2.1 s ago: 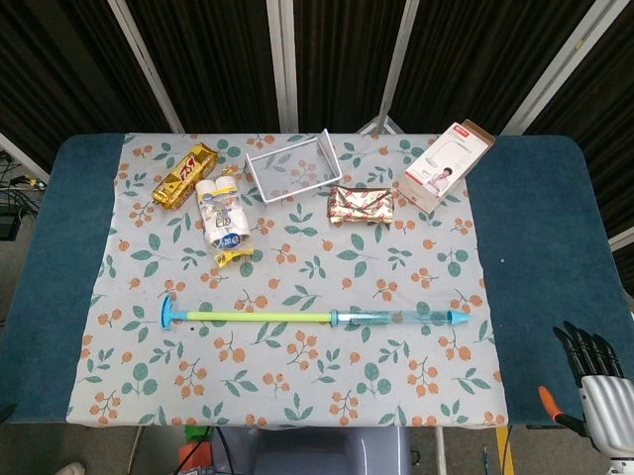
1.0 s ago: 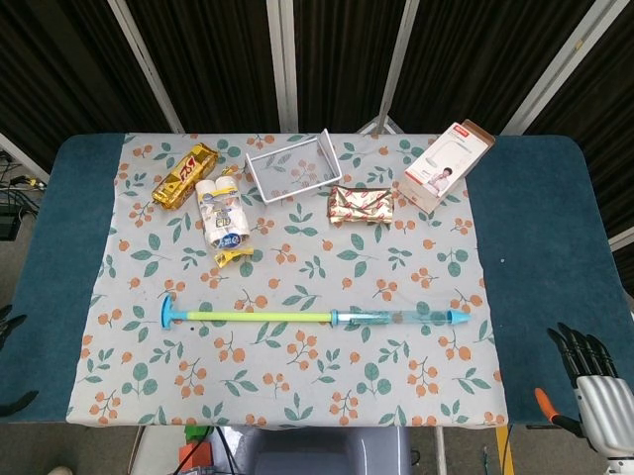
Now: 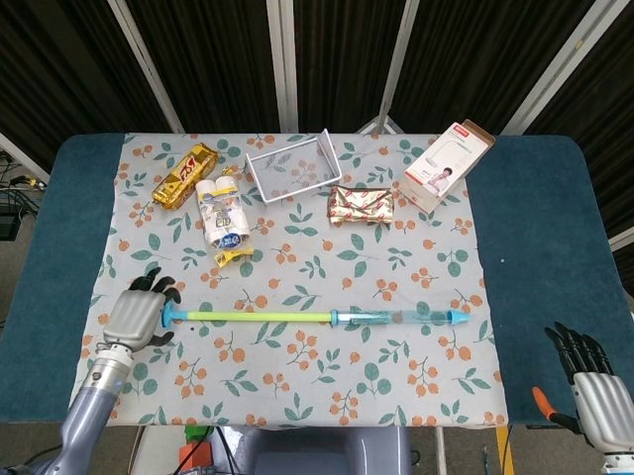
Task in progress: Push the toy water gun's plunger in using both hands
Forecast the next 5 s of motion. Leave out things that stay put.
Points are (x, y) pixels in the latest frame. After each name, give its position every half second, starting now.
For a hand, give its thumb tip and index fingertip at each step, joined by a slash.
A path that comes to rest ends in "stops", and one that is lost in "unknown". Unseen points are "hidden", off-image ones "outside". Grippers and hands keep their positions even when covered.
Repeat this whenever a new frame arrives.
blue and green toy water gun: (316, 317) (316, 317) (316, 317) (316, 317) (317, 317) (323, 318) (329, 318) (328, 318) (326, 317) stops
left robot hand: (172, 333)/(179, 302) (181, 324)/(185, 302) (184, 322)/(185, 305) (182, 321)/(183, 307) (184, 321)/(185, 310) (187, 321)/(187, 311) (191, 320)/(191, 311) (188, 319)/(189, 309) (186, 317)/(187, 307) stops
right robot hand: (535, 388)/(546, 329) (533, 388)/(544, 328) (533, 388)/(544, 328) (533, 388)/(544, 328) (533, 388)/(544, 328) (525, 385)/(534, 324) (491, 366)/(494, 305) (466, 342)/(465, 288) (461, 336)/(457, 290) (457, 333)/(453, 297) (455, 332)/(451, 307)

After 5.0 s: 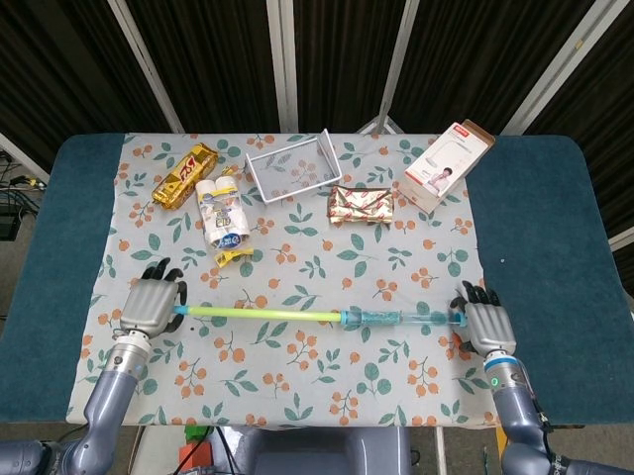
left robot hand: (181, 315)/(182, 305) (179, 316)/(180, 306) (181, 316)/(182, 306) (198, 319)/(200, 309) (217, 321)/(219, 311) (232, 321)/(234, 311) (242, 322)/(244, 313) (246, 325)/(248, 315) (244, 335)/(254, 299) (203, 332)/(211, 289) (92, 379)/(88, 303)
right robot hand: (455, 332)/(451, 307) (448, 333)/(446, 317) (450, 330)/(449, 316) (439, 328)/(437, 314) (425, 329)/(423, 314) (413, 332)/(412, 317) (406, 334)/(404, 319) (405, 336)/(404, 321) (408, 335)/(404, 282) (448, 333)/(448, 279) (518, 368)/(527, 307)

